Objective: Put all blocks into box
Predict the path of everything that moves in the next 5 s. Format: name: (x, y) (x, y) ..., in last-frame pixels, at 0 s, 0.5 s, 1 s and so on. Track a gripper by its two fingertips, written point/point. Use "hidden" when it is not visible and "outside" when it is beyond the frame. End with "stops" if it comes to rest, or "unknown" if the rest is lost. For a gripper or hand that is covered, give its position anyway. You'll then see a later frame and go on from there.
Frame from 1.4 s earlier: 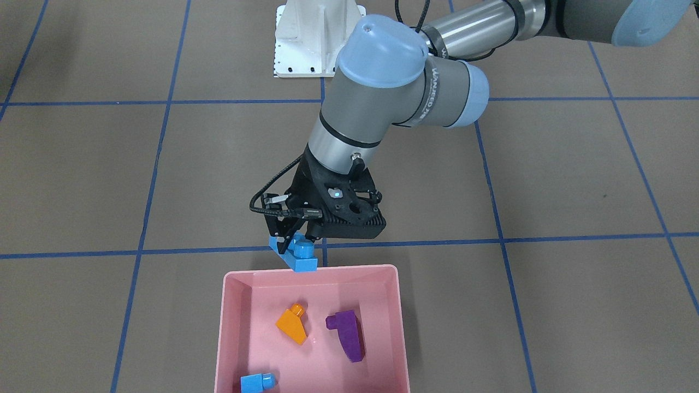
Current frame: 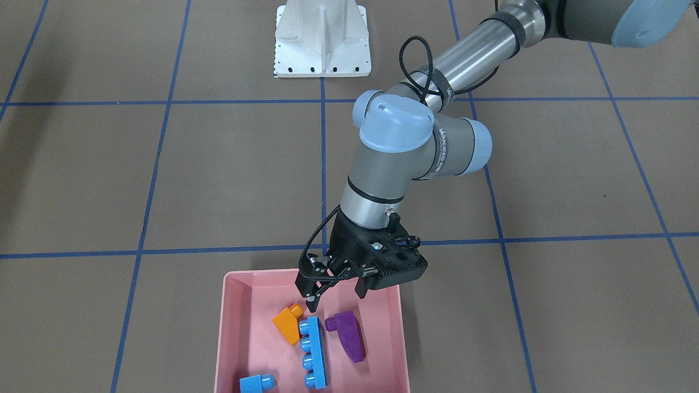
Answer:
green block: hidden hidden hidden hidden (173, 288) (224, 315) (251, 336) (278, 358) (295, 371) stops
robot's left gripper: (354, 301)/(315, 311) (405, 287)/(363, 300) (501, 267)/(462, 277) (588, 248)/(545, 257) (651, 234)/(604, 241) (696, 217)/(645, 221) outside/(657, 200) outside/(687, 176) outside outside outside
robot's right gripper: outside outside outside (92, 240)/(67, 246) (200, 290)/(177, 296) (255, 318)/(233, 324) (264, 318)/(210, 327) (152, 286)/(87, 296) (38, 239)/outside outside outside

